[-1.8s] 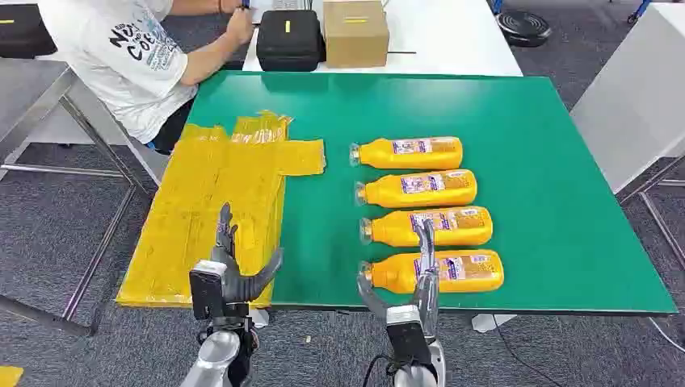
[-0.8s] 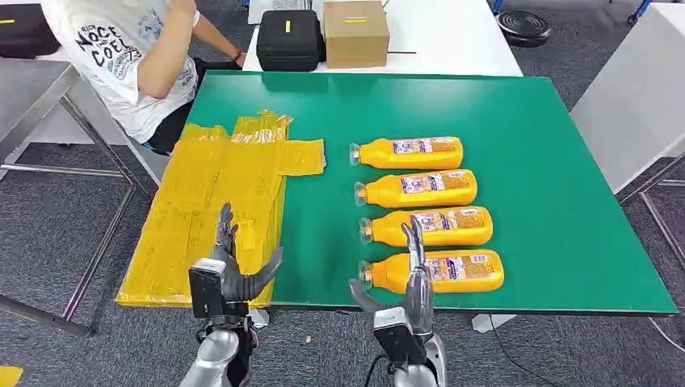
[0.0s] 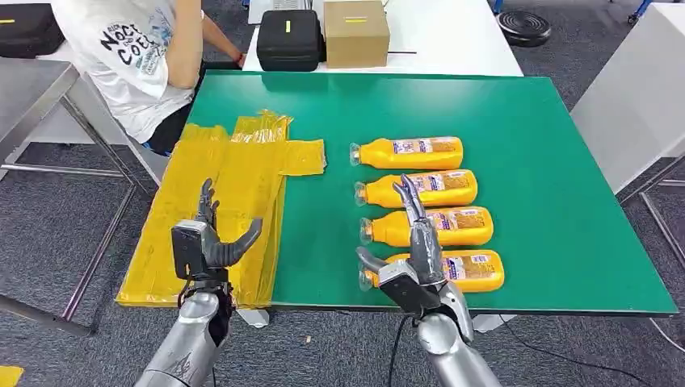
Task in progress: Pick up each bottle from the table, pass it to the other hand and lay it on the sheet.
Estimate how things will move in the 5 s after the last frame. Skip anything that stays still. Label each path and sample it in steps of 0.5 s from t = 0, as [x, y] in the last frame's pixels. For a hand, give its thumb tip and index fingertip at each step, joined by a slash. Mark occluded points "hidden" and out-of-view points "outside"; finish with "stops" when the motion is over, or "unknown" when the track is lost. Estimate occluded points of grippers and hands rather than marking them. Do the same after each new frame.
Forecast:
left robot hand: [258, 219]/[209, 180] [233, 229]/[179, 196] [221, 226]/[163, 195] [217, 225]/[158, 193] [216, 226]/[158, 196] [214, 232]/[156, 201] [215, 234]/[157, 203] stops
right robot hand: [359, 249]/[395, 185] [359, 269]/[381, 202] [377, 272]/[395, 204] [384, 276]/[396, 208] [391, 282]/[395, 216] [404, 290]/[398, 229] [421, 287]/[413, 226] [438, 283]/[429, 221] [446, 280]/[438, 218] [449, 280]/[440, 219] [447, 284]/[439, 226]

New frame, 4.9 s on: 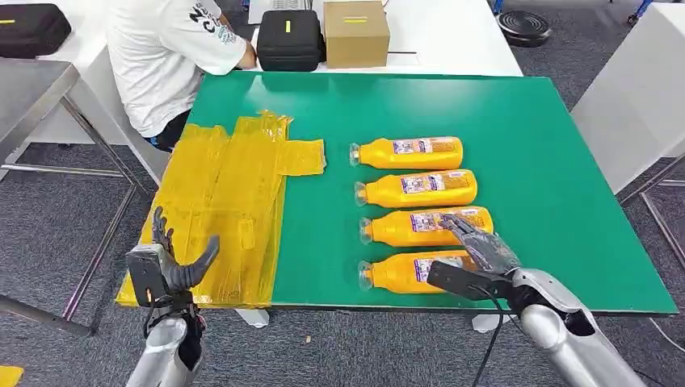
orange detergent bottle: [433, 272] [433, 273] [433, 275] [434, 275] [436, 275] [435, 275] [430, 264] [410, 256] [342, 231] [326, 224] [315, 228]
left robot hand: [216, 236]/[159, 206] [217, 238]/[160, 208] [217, 239]/[161, 209] [219, 241]/[163, 211] [220, 241]/[165, 212] [222, 241]/[167, 212] [223, 241]/[168, 212] [223, 241]/[170, 213] [230, 237]/[177, 208] [230, 238]/[207, 213] [230, 242]/[237, 220]
right robot hand: [447, 281]/[439, 222] [447, 294]/[439, 239] [447, 307]/[439, 255] [448, 304]/[442, 256] [445, 290]/[449, 247] [451, 292]/[449, 245] [452, 289]/[445, 245] [435, 283]/[425, 236] [370, 264]/[366, 212] [353, 260]/[353, 209] [339, 266]/[341, 216]

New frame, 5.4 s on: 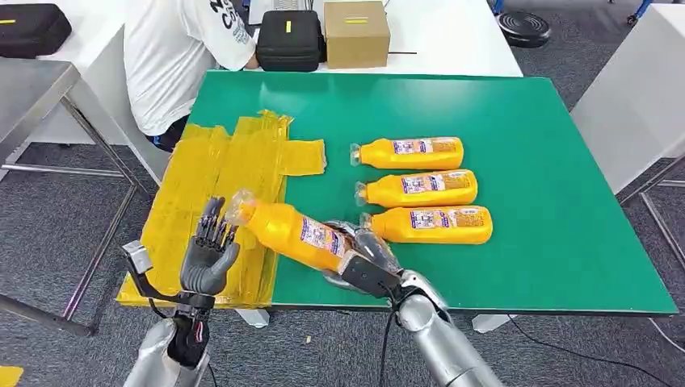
orange detergent bottle: [300, 237] [289, 251] [294, 254] [278, 253] [268, 260] [270, 264] [271, 264] [270, 261] stops
left robot hand: [237, 245]/[237, 221] [237, 247]/[236, 218] [238, 249]/[239, 219] [255, 255]/[254, 218] [254, 255]/[258, 229] [252, 255]/[255, 232] [249, 255]/[253, 233] [246, 252]/[252, 230] [241, 245]/[252, 227] [240, 241]/[252, 230] [241, 240]/[256, 233]
right robot hand: [325, 275]/[325, 223] [314, 284]/[311, 236] [320, 289]/[318, 241] [309, 285]/[302, 235] [300, 291]/[292, 241] [300, 293]/[293, 245] [301, 293]/[295, 244] [299, 291]/[294, 241] [295, 288]/[289, 239] stops

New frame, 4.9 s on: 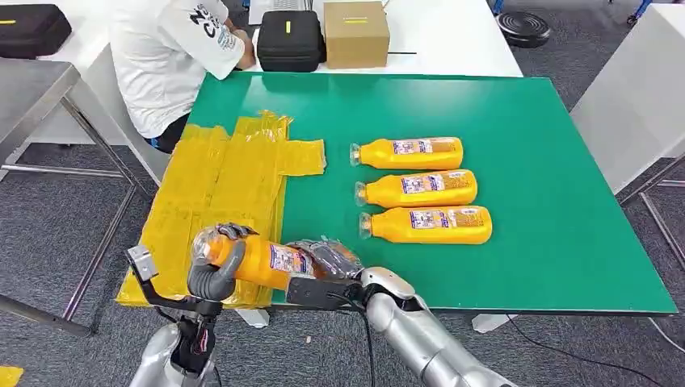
orange detergent bottle: [267, 262] [263, 258] [250, 246] [198, 213] [169, 204] [181, 210] [178, 223] [185, 213] [196, 201] [205, 204] [213, 213]
left robot hand: [241, 241]/[256, 233] [238, 237]/[253, 229] [224, 221]/[235, 215] [188, 191]/[177, 184] [198, 191]/[183, 174] [220, 234]/[225, 192] [229, 245]/[237, 212] [235, 234]/[244, 201] [245, 221]/[254, 186] [253, 223]/[262, 191] [262, 232]/[270, 202]
right robot hand: [292, 293]/[287, 244] [296, 284]/[289, 214] [308, 259]/[290, 191] [336, 229]/[323, 176] [363, 219]/[353, 170] [368, 219]/[362, 166] [378, 215]/[364, 158] [381, 217]/[368, 158] [382, 226]/[366, 166] [381, 228]/[365, 170] [379, 231]/[363, 175]

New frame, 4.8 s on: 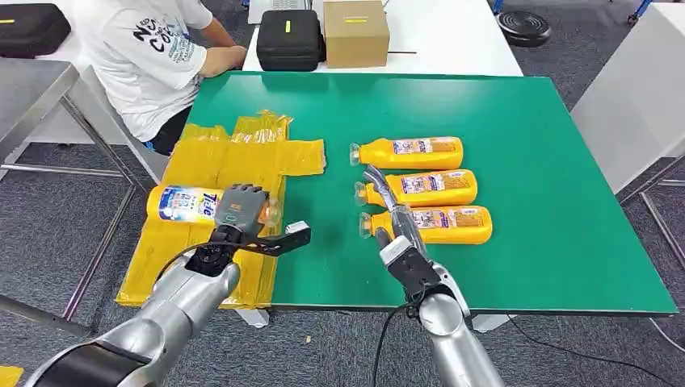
orange detergent bottle: [211, 206] [215, 222] [215, 224] [216, 224] [217, 223] [217, 223] [217, 223] [217, 223] [217, 225] [218, 226] [220, 190]
left robot hand: [258, 224]/[267, 193] [268, 244]/[275, 215] [269, 246]/[276, 218] [272, 246]/[280, 206] [274, 246]/[284, 197] [274, 247]/[284, 200] [274, 251]/[285, 204] [266, 245]/[275, 197] [262, 234]/[268, 179] [261, 231]/[238, 174] [247, 229]/[202, 184]
right robot hand: [380, 230]/[364, 173] [377, 232]/[361, 177] [368, 221]/[355, 171] [366, 219]/[355, 171] [365, 217]/[355, 171] [368, 219]/[357, 172] [373, 225]/[360, 177] [375, 232]/[359, 182] [376, 235]/[359, 186] [376, 239]/[377, 184] [400, 236]/[408, 179]
human hand on the left: [241, 56]/[244, 63] [241, 56]/[244, 63] [231, 51]/[242, 63] [209, 51]/[217, 62] [190, 51]/[197, 62] [187, 50]/[194, 61] [177, 45]/[186, 55] [175, 43]/[186, 54] [178, 129]/[174, 142] [181, 192]/[165, 209] [184, 165]/[174, 181]
human hand on the right: outside outside [236, 59]/[244, 61] [216, 67]/[226, 67] [200, 74]/[211, 72] [200, 76]/[214, 73] [201, 80]/[216, 71] [202, 80]/[213, 72] outside outside outside

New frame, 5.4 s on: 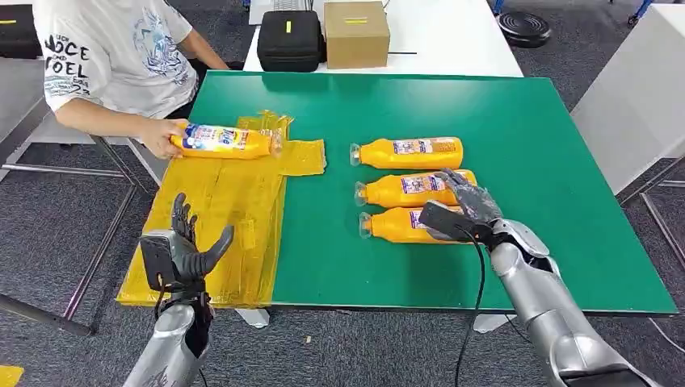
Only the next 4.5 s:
orange detergent bottle: [223, 142] [226, 121] stops
orange detergent bottle: [428, 224] [428, 224] [428, 224] [429, 225] [429, 228] [428, 232] [421, 232] [414, 232] [363, 229] [338, 225]
left robot hand: [230, 226]/[182, 193] [234, 224]/[182, 191] [234, 227]/[182, 193] [233, 228]/[182, 193] [235, 231]/[185, 197] [238, 234]/[188, 202] [237, 234]/[188, 202] [237, 234]/[187, 202] [237, 235]/[189, 202] [237, 233]/[231, 217]
right robot hand: [430, 230]/[433, 174] [440, 244]/[433, 185] [446, 256]/[439, 197] [448, 261]/[437, 204] [456, 260]/[444, 206] [464, 259]/[454, 207] [455, 258]/[447, 210] [446, 258]/[441, 213] [404, 259]/[395, 210] [375, 257]/[372, 208]
human hand on the left: [187, 125]/[184, 137] [193, 102]/[179, 119] outside outside outside outside outside outside outside outside

